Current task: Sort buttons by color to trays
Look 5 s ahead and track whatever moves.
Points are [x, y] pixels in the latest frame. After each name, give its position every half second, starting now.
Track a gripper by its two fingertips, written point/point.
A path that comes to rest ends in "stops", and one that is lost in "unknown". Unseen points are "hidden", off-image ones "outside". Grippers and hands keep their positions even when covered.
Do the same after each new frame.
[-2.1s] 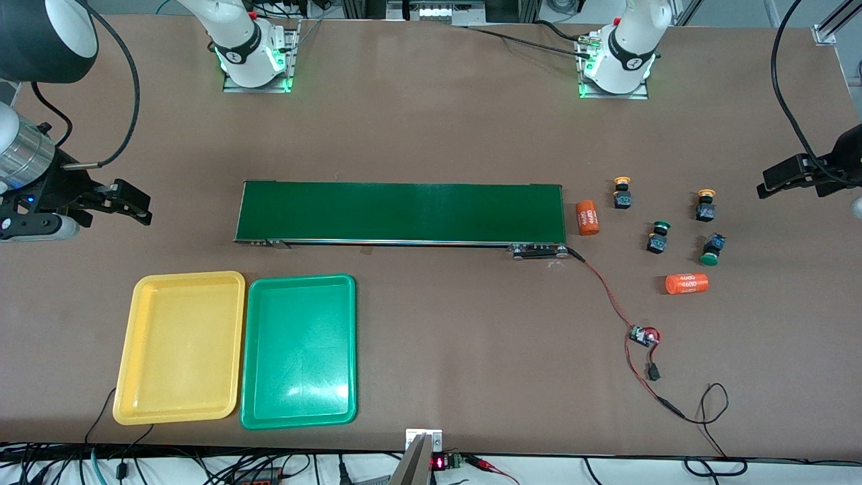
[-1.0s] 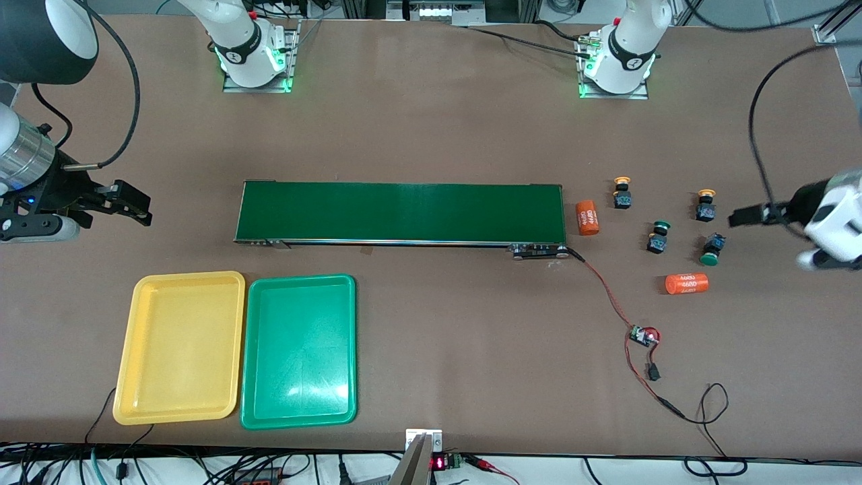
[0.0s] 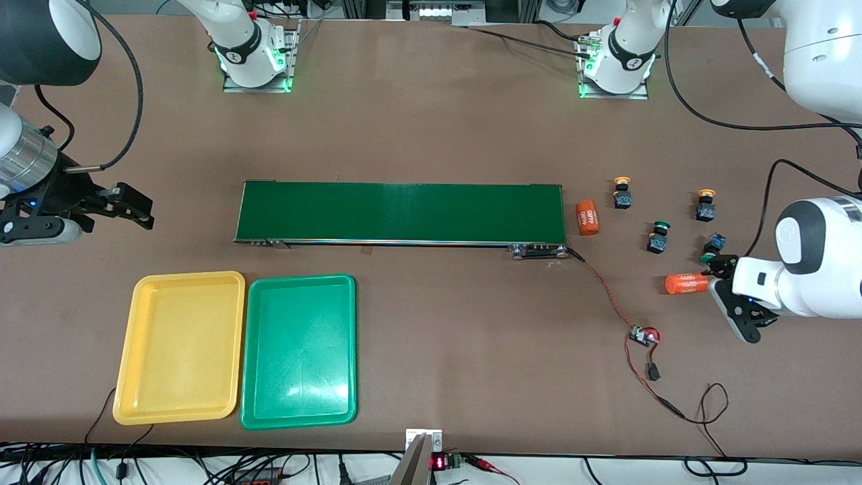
orange cylinder: [686, 283] [686, 283] [686, 283] [686, 284] [677, 281] [640, 263] [604, 245] [572, 213] [549, 203] [535, 206] [529, 209]
robot's left gripper: [705, 274]/[727, 310] [693, 258]/[703, 294] [690, 269]/[699, 305] [683, 267]/[692, 301] [685, 279]/[690, 298] [658, 262]/[659, 282] [608, 240]/[605, 260] [570, 201]/[567, 221] [544, 193]/[541, 212] [541, 198]/[538, 217] [556, 203]/[553, 239]

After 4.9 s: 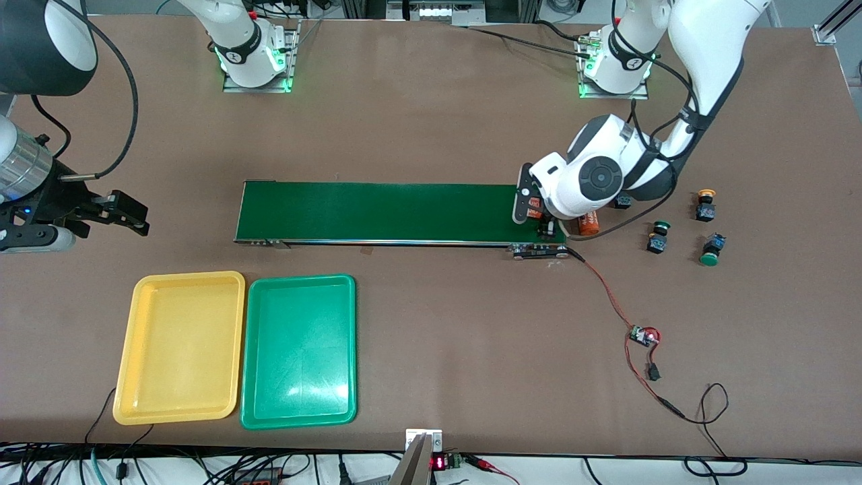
orange cylinder: [532, 209] [523, 210] [516, 209] [507, 209] [498, 209] [488, 209] [480, 209] [471, 209] [463, 209] [455, 207] [447, 207]
green push button: [659, 236] [659, 236] hidden [659, 236] [659, 236] [659, 236] [659, 236] [657, 237] [641, 239] [591, 224] [558, 208]
robot's left gripper: [543, 197]/[539, 228] [608, 228]/[609, 265] [649, 245]/[655, 283] [668, 255]/[684, 293] [693, 266]/[719, 298] [662, 245]/[695, 260] [648, 237]/[679, 249] [641, 234]/[663, 242] [636, 244]/[651, 252] [579, 226]/[595, 231] [546, 211]/[561, 214]

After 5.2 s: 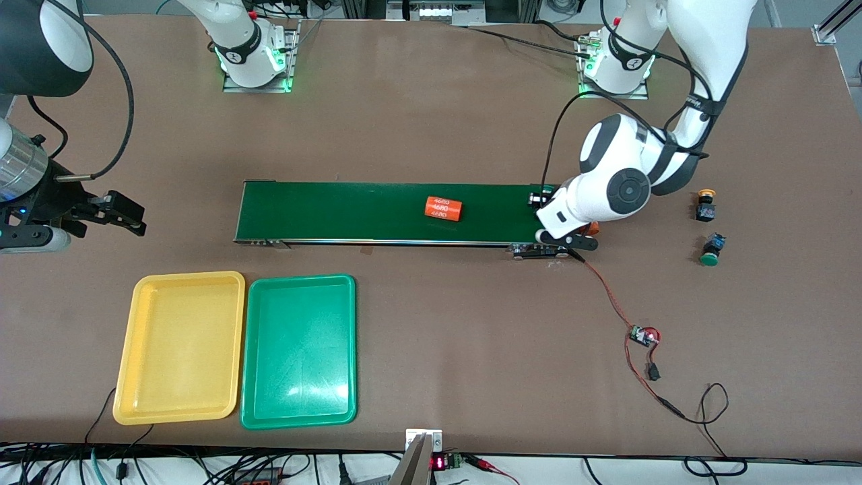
orange cylinder: [443, 207] [434, 207] [426, 207] [418, 207] [410, 207] [402, 207] [394, 207] [386, 207] [378, 207] [370, 207] [361, 207]
green push button: [543, 201] [536, 202] [528, 202] [520, 202] [513, 202] [505, 202] [496, 202] [488, 202] [480, 202] [472, 202] [464, 203]
green push button: [713, 249] [713, 249] hidden [713, 249] [713, 249] [712, 249] [710, 247] [642, 227] [554, 204] [535, 211] [524, 213]
robot's left gripper: [533, 205]/[549, 207] [531, 209]/[564, 214] [627, 222]/[660, 219] [691, 244]/[731, 249] [698, 251]/[734, 264] [694, 241]/[727, 255] [706, 247]/[716, 254] [645, 233]/[656, 240] [544, 202]/[557, 206] [529, 212]/[541, 214] [525, 209]/[555, 211]
robot's right gripper: [87, 232]/[141, 231] [87, 232]/[141, 231] [87, 232]/[141, 231] [91, 232]/[144, 231] [99, 222]/[151, 222] [108, 210]/[157, 210] [127, 182]/[172, 183] [138, 171]/[182, 170] [146, 172]/[189, 170] [229, 165]/[271, 164] [277, 173]/[318, 174]

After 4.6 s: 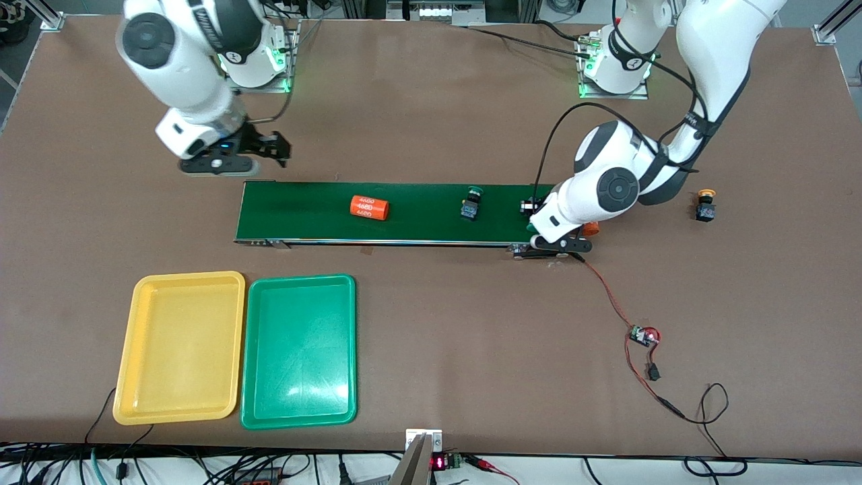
orange cylinder: [369, 207] [360, 207] [353, 207] [344, 207] [336, 207] [327, 207] [319, 207] [311, 206] [302, 206] [294, 206] [287, 206]
orange cylinder: [587, 217] hidden [587, 217] [587, 217] [587, 217] [595, 221] [599, 224] hidden [552, 208] [534, 208] [529, 209]
green push button: [471, 202] [463, 203] [455, 203] [446, 203] [438, 203] [429, 203] [420, 203] [412, 203] [405, 203] [397, 203] [391, 203]
green push button: [533, 213] [523, 213] [515, 213] [506, 213] [497, 213] [489, 213] [481, 213] [472, 213] [464, 213] [456, 213] [448, 213]
robot's left gripper: [526, 213]/[538, 214] [534, 207]/[568, 208] [586, 201]/[621, 203] [572, 206]/[604, 209] [579, 217]/[611, 219] [582, 217]/[602, 218] [605, 217]/[623, 223] [569, 195]/[581, 211] [557, 203]/[561, 222] [538, 197]/[540, 218] [564, 205]/[573, 240]
robot's right gripper: [240, 165]/[282, 164] [281, 174]/[321, 175] [315, 183]/[354, 183] [320, 188]/[359, 189] [320, 189]/[359, 190] [321, 189]/[360, 190] [339, 195]/[376, 197] [350, 195]/[386, 199] [351, 195]/[388, 198] [358, 196]/[393, 201] [365, 198]/[400, 203]

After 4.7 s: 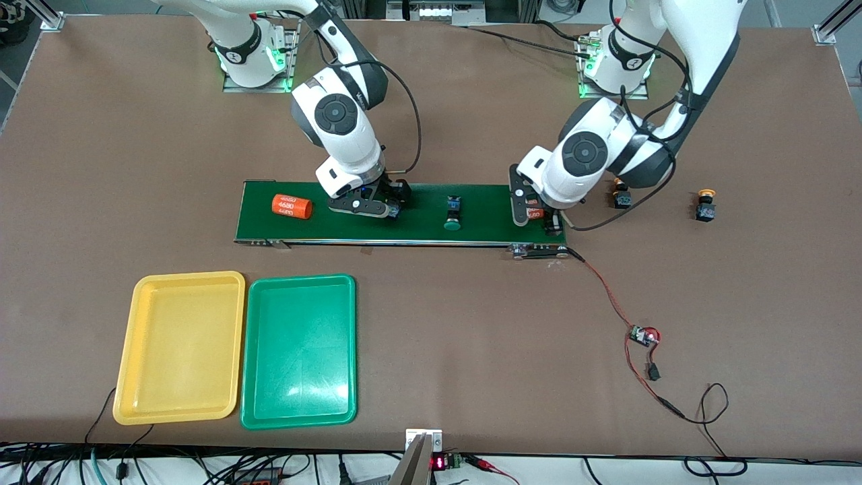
orange cylinder: [291, 206] [284, 206] [276, 206] [272, 206] hidden hidden hidden [232, 206] [213, 191] hidden [214, 191]
orange cylinder: [533, 209] [526, 209] [518, 209] [510, 209] [501, 209] [493, 209] [485, 209] [478, 209] [470, 209] [462, 208] [454, 207]
green push button: [393, 203] [390, 202] [387, 201] [369, 214] [329, 249] [295, 295] [283, 330] [291, 344] stops
green push button: [453, 213] [445, 213] [438, 213] [430, 213] [422, 213] [414, 213] [407, 213] [398, 213] [390, 212] [382, 212] [374, 212]
yellow push button: [622, 193] [622, 193] [622, 193] [622, 193] [622, 193] [622, 193] [619, 193] [617, 196] [594, 201] [560, 203] [542, 206]
robot's left gripper: [541, 196]/[545, 225] [603, 220]/[619, 254] [653, 224]/[682, 248] [631, 211]/[663, 219] [621, 205]/[652, 208] [612, 195]/[642, 196] [607, 192]/[624, 194] [613, 194]/[625, 196] [587, 199]/[601, 203] [551, 206]/[565, 208] [534, 206]/[548, 207]
robot's right gripper: [364, 198]/[399, 203] [366, 199]/[400, 204] [378, 204]/[400, 206] [367, 214]/[383, 215] [316, 252]/[333, 251] [280, 311]/[297, 310] [270, 337]/[287, 336] [259, 338]/[292, 336] [260, 319]/[299, 318] [279, 283]/[317, 286] [296, 246]/[332, 253]

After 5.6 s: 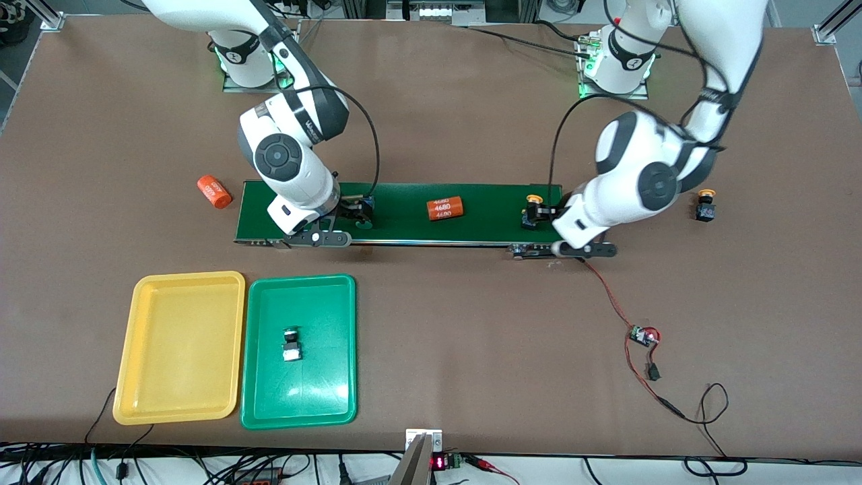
orange cylinder: [444, 207] [436, 207] [429, 207] [421, 207] [413, 207] [405, 207] [397, 207] [389, 207] [382, 207] [374, 207] [368, 207]
green push button: [365, 212] [357, 212] [351, 211] [347, 211] [335, 227] [317, 274] [308, 317] [311, 323] [317, 331] [322, 337] [322, 337]
yellow push button: [532, 212] [523, 212] [515, 212] [508, 212] [501, 212] [493, 211] [485, 210] [477, 210] [470, 210] [463, 210] [455, 210]
yellow push button: [706, 205] hidden hidden [706, 205] [706, 205] [708, 209] [695, 218] [644, 219] [585, 214] [535, 210] [531, 213]
robot's left gripper: [532, 218]/[559, 219] [655, 217]/[688, 214] [678, 203]/[712, 204] [700, 214]/[734, 216] [693, 209]/[725, 211] [696, 205]/[711, 206] [705, 227]/[722, 231] [630, 223]/[648, 228] [556, 214]/[573, 217] [530, 214]/[546, 216] [521, 213]/[540, 214]
robot's right gripper: [323, 219]/[360, 220] [320, 214]/[357, 213] [322, 210]/[358, 209] [334, 211]/[355, 210] [326, 232]/[339, 231] [313, 286]/[326, 282] [303, 329]/[316, 326] [299, 332]/[320, 327] [274, 336]/[311, 330] [259, 317]/[298, 310] [195, 268]/[241, 262]

